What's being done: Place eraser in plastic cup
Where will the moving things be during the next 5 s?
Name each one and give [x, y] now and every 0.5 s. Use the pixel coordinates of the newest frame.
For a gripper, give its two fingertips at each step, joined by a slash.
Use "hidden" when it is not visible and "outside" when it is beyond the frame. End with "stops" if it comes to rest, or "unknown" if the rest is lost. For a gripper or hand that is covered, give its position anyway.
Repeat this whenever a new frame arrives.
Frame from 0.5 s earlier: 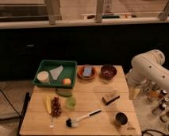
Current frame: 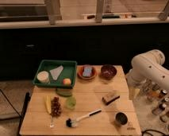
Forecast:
robot's right gripper: [132, 98]/[127, 79] [132, 98]/[127, 79] [132, 99]/[127, 79] [127, 103]/[122, 84] [121, 105]/[116, 86] [120, 106]/[113, 88] [118, 107]/[111, 90] [117, 108]/[110, 91] [117, 108]/[109, 92] [117, 109]/[108, 92] [117, 109]/[108, 93]

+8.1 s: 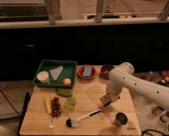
striped block eraser: [110, 98] [107, 97] [103, 97] [100, 97] [97, 97] [94, 97] [91, 97] [88, 97] [85, 97] [82, 96] [79, 96]
green plastic cup: [71, 103] [71, 103] [71, 103] [71, 103] [70, 103] [70, 104] [69, 104] [69, 104] [68, 104] [67, 104] [67, 104]
robot's right gripper: [109, 97]/[109, 96] [106, 96]/[105, 95] [102, 95]/[101, 94] [97, 95]/[97, 94] [93, 96]/[92, 95] [89, 96]/[88, 95] [86, 96]/[85, 95] [84, 95]/[83, 94] [83, 95]/[82, 94] [80, 95]/[79, 94] [78, 95]/[76, 94]

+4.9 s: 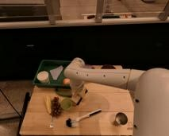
striped block eraser: [79, 96] [77, 97] [75, 95] [71, 95] [66, 101] [62, 105] [61, 105] [61, 104] [62, 104] [59, 104] [57, 105]
green plastic cup: [67, 104] [64, 105] stops
robot's right gripper: [78, 95]/[77, 94] [75, 95]/[74, 95] [74, 94]/[72, 94] [69, 94]/[68, 93] [64, 100]/[63, 99] [61, 104]/[59, 104] [59, 105]/[57, 104] [59, 104]/[58, 103] [62, 104]/[56, 103] [67, 103]/[50, 104] [69, 103]/[48, 104]

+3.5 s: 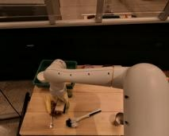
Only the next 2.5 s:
striped block eraser: [61, 104] [62, 104] [59, 104] [57, 105] [48, 108] [37, 111]
green plastic cup: [64, 106] [64, 106] [64, 106] [64, 106] [66, 109] [67, 115]
robot's right gripper: [59, 104]/[58, 103] [62, 104]/[56, 103] [67, 103]/[50, 104] [69, 103]/[48, 104] stops

